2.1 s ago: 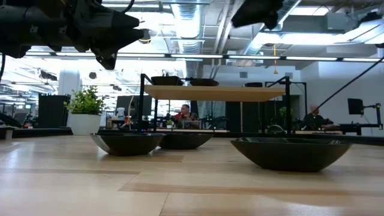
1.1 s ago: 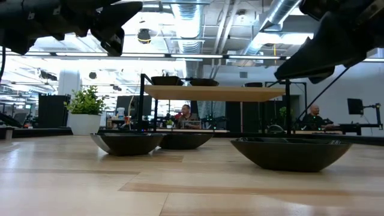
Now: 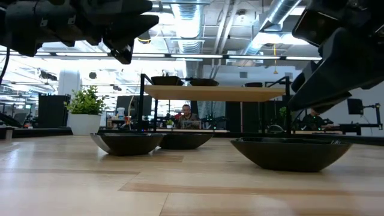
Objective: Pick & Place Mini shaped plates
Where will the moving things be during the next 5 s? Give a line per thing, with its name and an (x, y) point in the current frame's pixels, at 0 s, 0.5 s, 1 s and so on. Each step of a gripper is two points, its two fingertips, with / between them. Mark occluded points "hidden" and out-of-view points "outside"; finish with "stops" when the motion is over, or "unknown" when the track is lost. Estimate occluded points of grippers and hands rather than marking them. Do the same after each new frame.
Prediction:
black square mini plate: (292, 154) (292, 154) (292, 154) (292, 154) (292, 154) (292, 154) (292, 153) (296, 152) (300, 151) (282, 123) (258, 88)
robot's right gripper: (295, 103)/(291, 108) (293, 106)/(289, 111) (285, 133)/(282, 136) (287, 129)/(283, 133) (282, 123)/(274, 132) (299, 144)/(286, 152) (295, 151)/(287, 155) (293, 152)/(289, 154) (286, 150)/(286, 150) (274, 98)/(274, 99) (238, 61)/(238, 61)

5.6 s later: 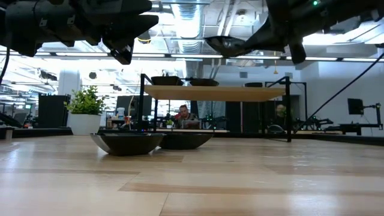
black square mini plate: (229, 46) (236, 27) (258, 21) (270, 27) (249, 41) (216, 43) (201, 64) (202, 72) (202, 78) (202, 81) (202, 82)
robot's left gripper: (154, 72)/(147, 65) (154, 72)/(148, 65) (154, 73)/(148, 66) (156, 74)/(151, 68) (158, 72)/(155, 69) (158, 69)/(155, 65) stops
robot's right gripper: (245, 45)/(245, 45) (242, 29)/(242, 30) (286, 16)/(286, 17) (294, 27)/(294, 27) (268, 40)/(268, 41) (226, 35)/(226, 35) (209, 63)/(209, 63) (215, 70)/(216, 70) (214, 70)/(217, 71) (217, 52)/(221, 53) (235, 7)/(237, 9)

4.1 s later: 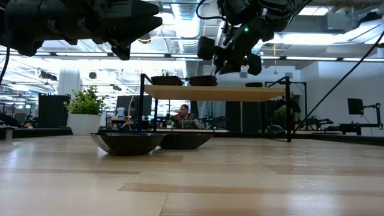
black square mini plate: (128, 143) (128, 143) (128, 143) (128, 143) (128, 143) (128, 143) (128, 143) (128, 143) (128, 143) (122, 136) (116, 129)
robot's left gripper: (158, 68)/(154, 63) (158, 69)/(154, 64) (157, 69)/(154, 63) (154, 64)/(147, 58) (136, 91)/(122, 88) (140, 138)/(128, 137) (115, 159)/(108, 155) (119, 177)/(116, 175) (120, 187)/(118, 187) (116, 190)/(114, 189) (115, 190)/(115, 189)
robot's right gripper: (214, 70)/(218, 71) (217, 44)/(220, 45) (252, 6)/(253, 8) (301, 70)/(299, 70) (303, 83)/(301, 84) (304, 83)/(301, 85) (308, 87)/(305, 88) (308, 85)/(305, 87) stops

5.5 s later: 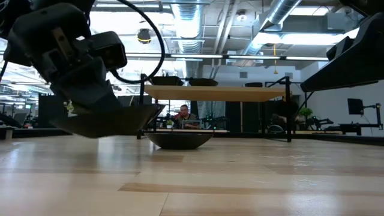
black square mini plate: (110, 121) (160, 28) (186, 14) (203, 43) (204, 58) (201, 68) (201, 74) (202, 78) (202, 81) stops
robot's left gripper: (125, 173)/(125, 173) (160, 66)/(160, 66) (171, 42)/(171, 42) (193, 72)/(193, 72) (191, 79)/(191, 79) (188, 87)/(189, 87) (187, 89)/(190, 87) (198, 91)/(198, 90) (149, 138)/(141, 141) (170, 162)/(157, 176) (171, 185)/(161, 200)
robot's right gripper: (308, 84)/(305, 86) (308, 84)/(305, 86) (307, 85)/(304, 86) (297, 87)/(295, 89) (297, 87)/(295, 88) (292, 89)/(290, 90) (292, 89)/(290, 90) (303, 87)/(300, 88) (306, 84)/(303, 86) (299, 82)/(297, 84) (301, 81)/(298, 83)

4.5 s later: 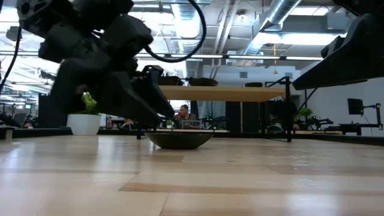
black mini plate: (179, 140) (179, 140) (179, 140) (160, 140) (160, 140) (160, 140) (166, 140) stops
robot's left gripper: (170, 162)/(157, 176) (171, 185)/(161, 200) (163, 191)/(152, 207) (147, 161)/(137, 173) (114, 164)/(116, 165) (112, 188)/(111, 189) (138, 179)/(139, 180) (162, 155)/(163, 157) (146, 128)/(145, 130) (104, 158)/(103, 158) (116, 183)/(116, 183)

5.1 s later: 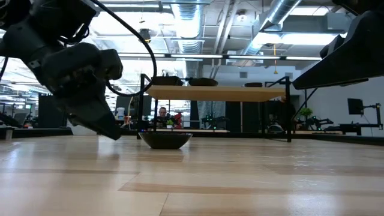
black mini plate: (166, 140) (166, 140) (166, 140) (166, 140) (166, 140) (166, 140) (166, 140) (167, 140) (170, 140) (175, 140) (175, 140)
robot's left gripper: (120, 181)/(120, 181) (122, 179)/(123, 178) (123, 178)/(123, 177) (120, 181)/(120, 180) (121, 180)/(121, 179) (121, 180)/(121, 179) (122, 179)/(122, 178) (128, 182)/(129, 179) (144, 182)/(144, 183) (153, 166)/(152, 172) (148, 138)/(139, 146)

